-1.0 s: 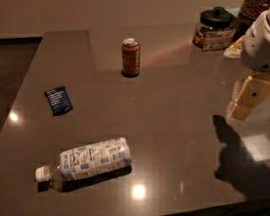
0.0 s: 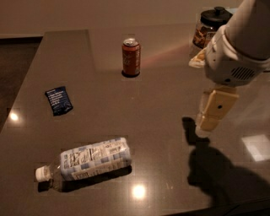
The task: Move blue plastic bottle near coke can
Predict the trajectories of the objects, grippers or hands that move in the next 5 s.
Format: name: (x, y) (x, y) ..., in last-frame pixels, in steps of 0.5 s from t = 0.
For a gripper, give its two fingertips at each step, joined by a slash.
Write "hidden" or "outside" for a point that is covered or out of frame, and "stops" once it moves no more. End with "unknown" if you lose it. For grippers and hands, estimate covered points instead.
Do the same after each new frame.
blue-labelled plastic bottle: (87, 162) (87, 162) (87, 162) (87, 162) (87, 162) (87, 162) (89, 157) (93, 143) (103, 119) (117, 93) (125, 82)
robot gripper: (202, 134)/(191, 64) (173, 152)/(155, 81) (151, 168)/(131, 94) (136, 177)/(117, 105) (128, 179)/(112, 114) (121, 181)/(107, 123) (119, 171)/(110, 129) (122, 152)/(117, 125) (128, 130)/(124, 105) (139, 107)/(137, 85) (144, 97)/(144, 76)

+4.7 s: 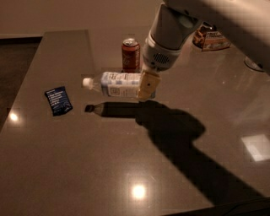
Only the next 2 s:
blue-labelled plastic bottle: (122, 85) (127, 81) (132, 78) (136, 76) (138, 77)
robot gripper: (142, 100)/(141, 78) (145, 96)/(145, 75) (149, 92)/(149, 72) (151, 90)/(152, 71) (152, 90)/(153, 72)

